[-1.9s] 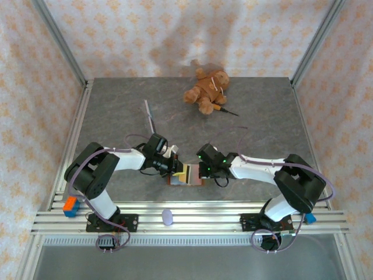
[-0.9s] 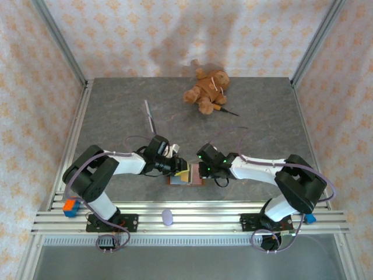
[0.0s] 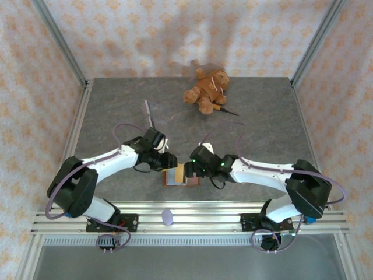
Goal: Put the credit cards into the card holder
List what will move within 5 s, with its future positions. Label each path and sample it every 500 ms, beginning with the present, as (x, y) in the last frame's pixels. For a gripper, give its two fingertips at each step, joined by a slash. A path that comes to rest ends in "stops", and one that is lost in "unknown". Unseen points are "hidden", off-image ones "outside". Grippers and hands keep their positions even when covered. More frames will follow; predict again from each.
gold credit card: (181, 173) (181, 174) hidden hidden hidden (190, 174) (193, 174) stops
robot's left gripper: (171, 167)/(177, 166) (165, 172)/(169, 172) (168, 172)/(170, 171) stops
robot's right gripper: (190, 168)/(209, 166) (176, 170)/(196, 167) (181, 171)/(200, 167) (188, 172)/(209, 167) (179, 174)/(199, 169) (186, 175)/(206, 169) (188, 172)/(208, 167) (191, 172)/(210, 168) (184, 170)/(204, 166) (188, 172)/(205, 168) (190, 171)/(204, 168)

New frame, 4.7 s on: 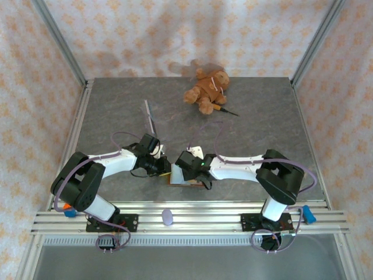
robot's right gripper: (189, 172)/(205, 168) (190, 171)/(205, 168) (192, 169)/(206, 168) (190, 168)/(207, 166) (190, 165)/(207, 163) (192, 166)/(208, 164) (188, 167)/(205, 164) (191, 167)/(205, 165) (191, 167)/(205, 165) (186, 167)/(200, 165) (178, 171)/(186, 170)

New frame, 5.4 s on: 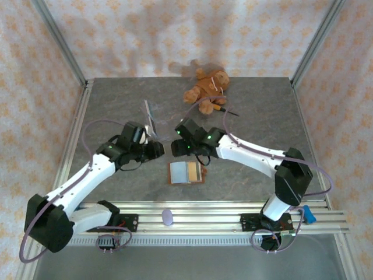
teal credit card: (148, 109) (148, 109) (148, 109) (148, 109) (153, 108) (172, 111) (190, 116) (204, 124) (215, 129) (219, 131) (223, 132)
clear acrylic card stand: (156, 120) (156, 120) (156, 120) (156, 120) (161, 119) (175, 124) (189, 129) (202, 136) (211, 141) (216, 143) (219, 145)
robot's left gripper: (158, 153)/(163, 151) (134, 119)/(138, 117) (143, 120)/(147, 118) (143, 123)/(146, 121) (149, 120)/(149, 120) (169, 125)/(169, 125) (176, 124)/(176, 124) (190, 128)/(190, 128) (203, 132)/(204, 132) (211, 135)/(212, 136) (208, 136)/(209, 137)
robot's right gripper: (177, 149)/(191, 146) (182, 124)/(203, 121) (196, 135)/(216, 133) (199, 137)/(220, 135) (201, 136)/(222, 134) (209, 124)/(228, 128) (201, 117)/(216, 127) (201, 113)/(213, 125) (216, 116)/(227, 128) (222, 116)/(232, 128) (218, 121)/(227, 132)

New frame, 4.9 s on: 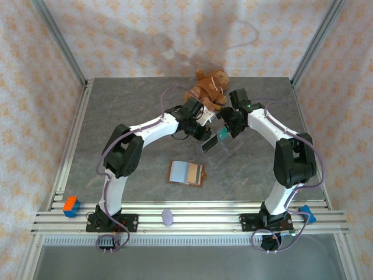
teal credit card: (223, 132) (221, 130) (220, 129) (219, 128) (219, 128) (218, 128) (218, 128) (218, 127) (218, 125) stops
clear acrylic card stand: (220, 145) (218, 143) (217, 143) (216, 142) stops
robot's left gripper: (209, 136)/(210, 137) (208, 136)/(208, 136) (207, 127)/(211, 128) (205, 130)/(207, 130) (204, 133)/(205, 133) stops
robot's right gripper: (219, 119)/(229, 131) (216, 120)/(224, 130) (215, 123)/(222, 131) (215, 123)/(220, 129) (215, 122)/(219, 127) (216, 123)/(219, 126) (216, 122)/(219, 127) (216, 122)/(219, 126) (216, 122)/(218, 124) (217, 123)/(218, 124) (222, 127)/(222, 127)

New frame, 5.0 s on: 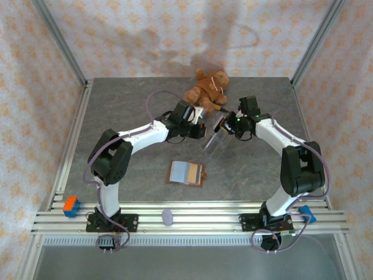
teal credit card: (220, 124) (220, 124) (220, 123) (222, 121) (215, 141) (206, 161) (192, 173) (190, 173) stops
robot's left gripper: (204, 132)/(204, 132) (204, 132)/(205, 132) (204, 132)/(205, 132) (201, 129)/(203, 129) (189, 129)/(193, 129) (170, 169)/(175, 169) (168, 176)/(169, 175) (168, 174)/(169, 174) (168, 174)/(168, 174) (167, 174)/(167, 174) (164, 174)/(164, 174)
robot's right gripper: (222, 127)/(222, 127) (222, 127)/(224, 128) (222, 128)/(222, 128) (224, 126)/(225, 126) (228, 124)/(228, 124) (209, 164)/(209, 164) (194, 172)/(195, 172) (193, 172)/(193, 172) (191, 173)/(191, 173) (190, 172)/(190, 172) (192, 175)/(192, 175)

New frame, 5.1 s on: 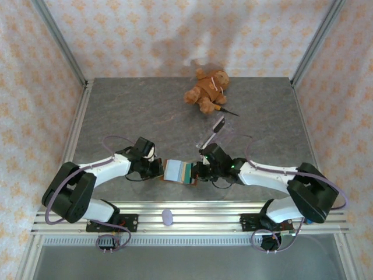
teal credit card: (189, 173) (199, 162) (205, 159) (190, 165) (178, 170) (178, 170) (176, 170) (176, 171) (174, 170) (171, 169) (171, 169)
clear acrylic card stand: (216, 137) (217, 136) (223, 129) (225, 127) stops
robot's right gripper: (191, 174)/(191, 174) (202, 167)/(202, 167) (211, 149)/(211, 149) (203, 154)/(203, 154) (180, 169)/(180, 169) (182, 171)/(182, 171) (178, 171)/(180, 173) (184, 173)/(185, 173) (181, 173)/(181, 173) (175, 171)/(176, 171) (177, 167)/(181, 167)

